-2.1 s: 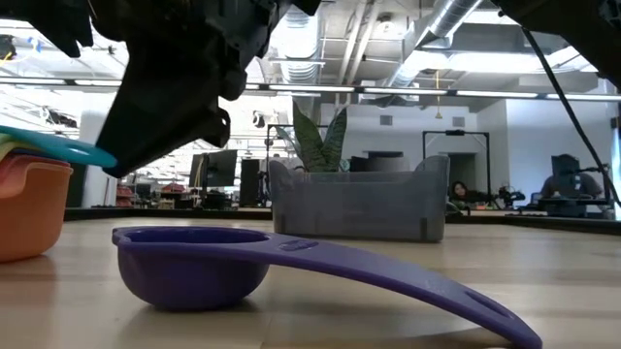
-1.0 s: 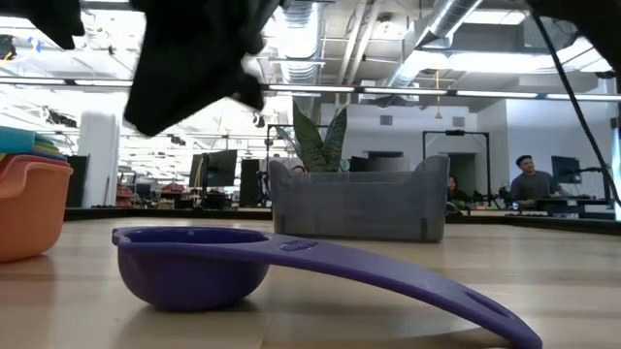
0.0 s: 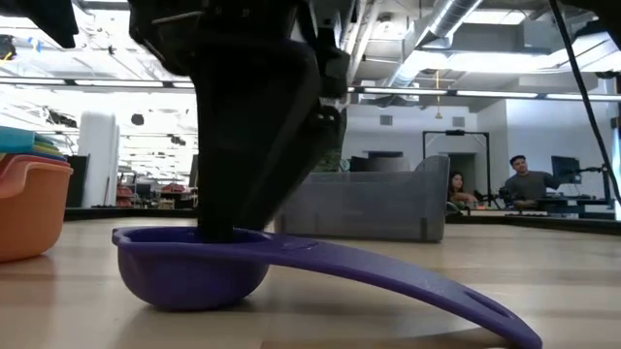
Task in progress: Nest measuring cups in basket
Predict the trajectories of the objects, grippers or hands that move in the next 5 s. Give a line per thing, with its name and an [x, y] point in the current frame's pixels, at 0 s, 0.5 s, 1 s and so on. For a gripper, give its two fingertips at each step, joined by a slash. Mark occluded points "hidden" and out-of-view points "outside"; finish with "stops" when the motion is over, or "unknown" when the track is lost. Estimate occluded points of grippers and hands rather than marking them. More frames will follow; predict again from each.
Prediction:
purple measuring cup: [281, 271] [270, 268] [297, 254] [101, 54] [18, 36] [6, 60] [10, 88] [12, 89] [12, 92] [24, 131] [34, 138]
robot's left gripper: [74, 43]/[74, 31] [72, 45]/[72, 34] [70, 45]/[69, 34] [80, 31]/[81, 18] [79, 31]/[81, 18] [84, 31]/[86, 18] [84, 32]/[87, 20] stops
robot's right gripper: [212, 244]/[248, 247] [208, 252]/[226, 254] [232, 259]/[234, 259] [79, 24]/[84, 29] [63, 46]/[68, 51] [37, 70]/[41, 75] [44, 93]/[53, 101] [43, 90]/[56, 102] [43, 90]/[56, 102] [28, 76]/[68, 114] [37, 83]/[89, 130]

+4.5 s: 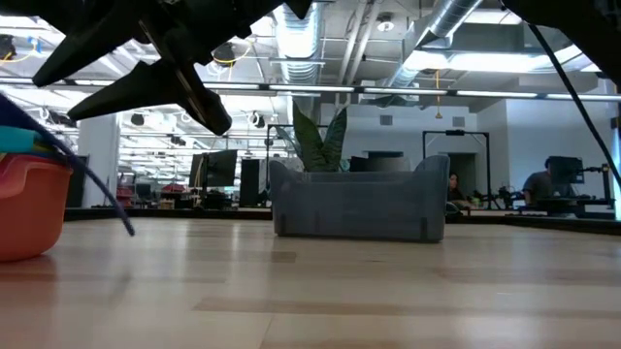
purple measuring cup: [24, 131] [34, 138] [44, 145] [42, 145] [42, 145] [42, 145] [43, 145] [47, 144] [34, 138] [5, 136] [3, 136]
robot's left gripper: [84, 36]/[88, 25] [86, 34]/[90, 22] [96, 53]/[100, 44] [145, 99]/[150, 91] [181, 157]/[186, 150] [185, 174]/[191, 168] [144, 187]/[149, 180] [135, 192]/[140, 183] [102, 170]/[98, 151] [55, 145]/[42, 118] [90, 88]/[85, 67]
robot's right gripper: [28, 76]/[68, 114] [37, 83]/[89, 130] [227, 44]/[248, 60] [364, 56]/[373, 65] [439, 20]/[443, 29] [457, 11]/[458, 15] [462, 14]/[464, 18] [460, 16]/[462, 19] [462, 15]/[463, 17] [461, 13]/[462, 15] [451, 19]/[456, 27]

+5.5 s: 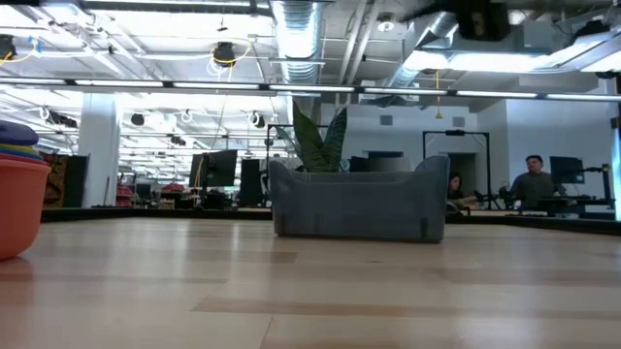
purple measuring cup: [3, 136] [3, 136] [3, 136] [3, 136] [3, 136] [5, 136] [18, 136] [53, 137] [113, 141] [189, 145] [190, 145]
teal measuring cup: [2, 149] [2, 149] [2, 149] [2, 149] [2, 149] [6, 148] [21, 147] [59, 149] [119, 152] [194, 156] [195, 156]
nested colorful measuring cups with orange outer cup: [5, 199] [5, 199] [5, 199] [5, 199] [5, 199] [11, 198] [32, 197] [75, 195] [136, 193] [206, 193] [207, 193]
robot's left gripper: outside outside outside outside outside outside outside [17, 192]/[1, 194] [105, 193]/[97, 193] [168, 186]/[164, 182] [128, 134]/[125, 121]
robot's right gripper: outside/[404, 23] outside/[311, 14] outside/[293, 61] [305, 9]/[312, 26] [301, 117]/[302, 119] [291, 129]/[293, 132] [294, 126]/[296, 130] [316, 140]/[319, 145] [326, 148]/[331, 154] [369, 130]/[372, 134] [338, 81]/[342, 90]

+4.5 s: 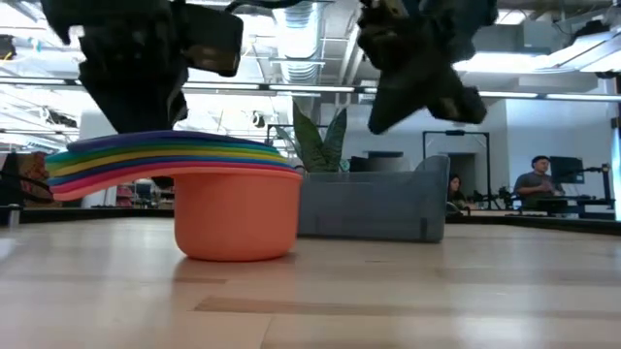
robot's left gripper: [168, 186]/[164, 182] [128, 134]/[125, 121] [118, 173]/[116, 161] [123, 176]/[121, 163] [107, 167]/[104, 152] [110, 100]/[103, 62] [96, 165]/[73, 67] [93, 174]/[52, 72] [139, 213]/[115, 105] [164, 194]/[151, 118] [162, 202]/[150, 135]
robot's right gripper: [369, 130]/[372, 134] [338, 81]/[342, 90] [220, 163]/[226, 171] [174, 140]/[179, 147] [171, 108]/[179, 120] [264, 12]/[290, 58] outside/[342, 43] outside/[324, 25] outside/[330, 16] outside outside

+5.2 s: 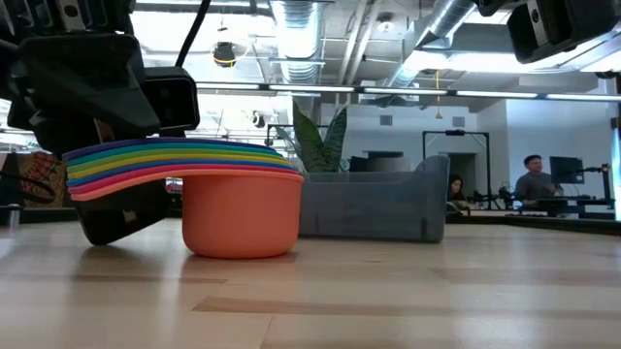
purple measuring cup: [194, 149] [194, 149] [208, 149] [222, 128] [274, 80] [335, 74] [352, 64] [353, 58] [357, 76] [376, 115] [381, 132]
teal measuring cup: [200, 158] [200, 158] [210, 164] [224, 143] [278, 89] [337, 81] [353, 71] [353, 65] [357, 83] [376, 122] [382, 139]
nested colorful measuring cups with orange outer cup: [212, 194] [212, 194] [213, 197] [227, 176] [285, 120] [341, 107] [355, 96] [353, 91] [354, 110] [374, 147] [378, 165]
robot's left gripper: [163, 205]/[150, 134] [172, 206]/[157, 135] [171, 188]/[165, 157] [178, 178]/[173, 149] [256, 90]/[254, 65] [351, 68]/[352, 46] [356, 95]/[358, 80] [377, 53]/[379, 36] [386, 90]/[389, 72] [407, 125]/[408, 108] [402, 150]/[404, 135]

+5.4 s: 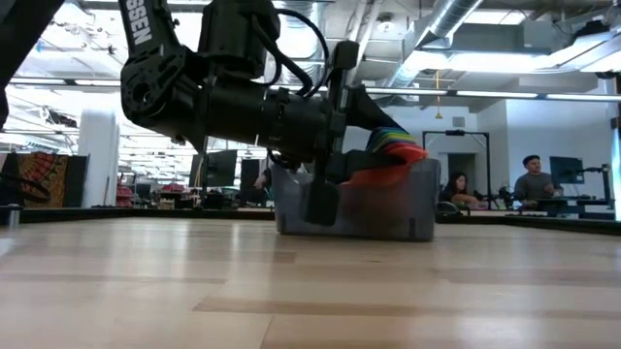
purple measuring cup: [381, 142] [373, 159] [368, 143] [376, 138] [367, 146] [349, 169] stops
teal measuring cup: [383, 148] [380, 166] [394, 150] [400, 146] [398, 146] [390, 154] [390, 154] [390, 154] [388, 156] [375, 163] [362, 170]
nested colorful measuring cups with orange outer cup: [379, 176] [383, 190] [390, 184] [395, 182] [396, 181] [393, 185] [393, 185] [393, 185] [391, 186] [382, 191] [372, 196]
gray translucent plastic basket: [356, 203] [364, 193] [362, 200] [366, 201] stops
robot's left gripper: [400, 168]/[403, 147] [410, 182]/[415, 145] [420, 152]/[419, 118] [429, 144]/[428, 110] [423, 132]/[432, 92] [414, 119]/[430, 71] [341, 112]/[368, 67] [269, 104]/[294, 63] [209, 162]/[229, 137] [232, 170]/[249, 147] [236, 174]/[253, 153]
robot's right gripper: outside outside outside outside outside outside outside/[544, 13] [486, 87]/[533, 122] [466, 147]/[471, 150] [408, 141]/[410, 142] [419, 134]/[421, 135]

